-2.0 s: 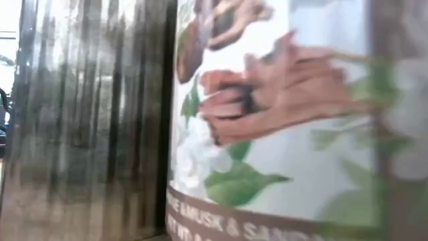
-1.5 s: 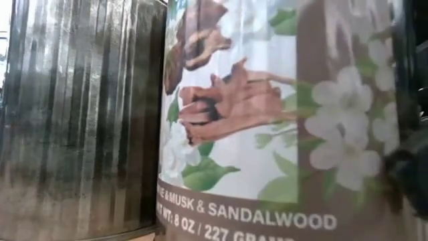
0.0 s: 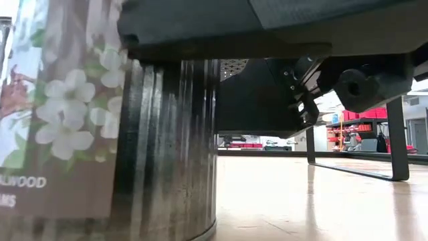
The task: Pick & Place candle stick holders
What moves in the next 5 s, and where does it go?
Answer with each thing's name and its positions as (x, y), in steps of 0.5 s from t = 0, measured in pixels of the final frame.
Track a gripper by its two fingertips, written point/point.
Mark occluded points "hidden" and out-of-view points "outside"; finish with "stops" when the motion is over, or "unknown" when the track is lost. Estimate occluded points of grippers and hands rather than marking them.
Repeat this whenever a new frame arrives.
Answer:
ribbed candle tin with floral label: (104, 110) (182, 71) (260, 32) (309, 13) (338, 7) (362, 5) (329, 13) (314, 17) (312, 18) (316, 18) (320, 19)
right gripper: (120, 30)/(157, 110) outside outside outside outside outside (338, 0)/(331, 5) (317, 0)/(318, 27) (314, 9)/(316, 33) (322, 16)/(323, 35) (339, 6)/(334, 17)

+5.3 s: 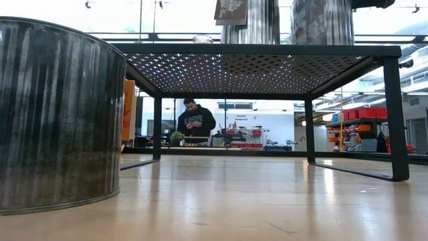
ribbed candle tin with orange tag: (53, 115) (53, 115) (53, 115) (53, 115) (53, 115) (54, 115) (56, 115) (66, 115) (114, 116) (161, 117) (195, 114)

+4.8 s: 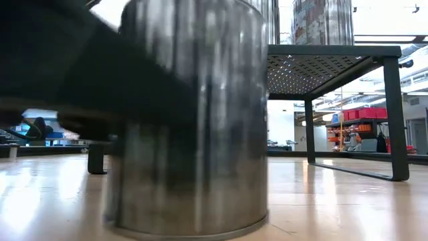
ribbed candle tin with orange tag: (189, 117) (203, 109) (218, 102) (260, 59) (311, 2) hidden (179, 13) (182, 15) (182, 16) (186, 17) (189, 18)
left gripper: (195, 110)/(164, 127) (214, 83)/(177, 118) (233, 55)/(190, 109) (245, 39)/(197, 104) outside outside (199, 0)/(175, 20) (204, 4)/(178, 28) (204, 7)/(178, 31) (209, 10)/(181, 35) (211, 13)/(181, 39)

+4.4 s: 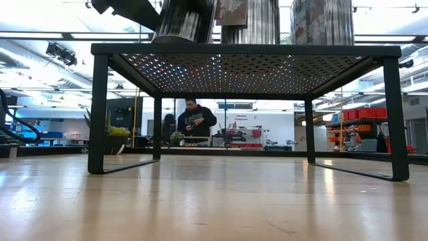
left gripper: (209, 9)/(181, 35) (211, 12)/(181, 38) (213, 15)/(182, 41) (214, 17)/(182, 43) (214, 17)/(182, 43) (215, 15)/(181, 42) (216, 12)/(179, 40) outside outside outside (67, 0)/(102, 36)

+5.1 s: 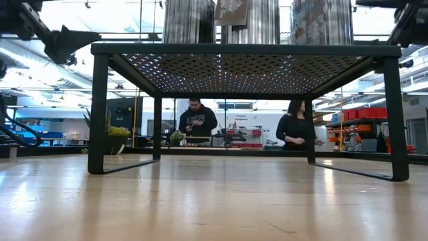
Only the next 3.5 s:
left gripper: (67, 0)/(102, 36) (87, 15)/(105, 54) (97, 26)/(107, 65) (94, 32)/(108, 65) (92, 39)/(109, 66) (92, 36)/(109, 68) stops
right gripper: (356, 2)/(361, 54) (352, 29)/(340, 71) (349, 46)/(327, 81) (350, 49)/(326, 81) stops

